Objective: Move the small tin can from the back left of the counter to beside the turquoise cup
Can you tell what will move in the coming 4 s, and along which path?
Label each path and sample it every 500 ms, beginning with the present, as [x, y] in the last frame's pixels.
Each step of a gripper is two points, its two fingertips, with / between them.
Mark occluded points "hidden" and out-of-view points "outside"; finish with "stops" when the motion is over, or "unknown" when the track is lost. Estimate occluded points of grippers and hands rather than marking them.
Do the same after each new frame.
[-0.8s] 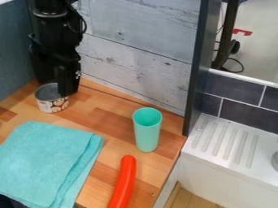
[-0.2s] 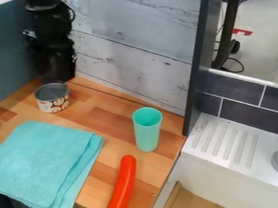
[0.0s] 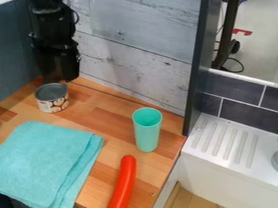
small tin can: [52, 98] [52, 98] [52, 98] [52, 98] [52, 98] [76, 106] [101, 113] [112, 115] [112, 115]
black robot gripper: [48, 73]/[69, 81] [40, 74]/[61, 81] [31, 78]/[53, 84] [25, 86]/[48, 89] [28, 94]/[50, 99] [54, 106]/[75, 107] [79, 114]/[101, 114] [80, 96]/[102, 98] [56, 75]/[78, 82]

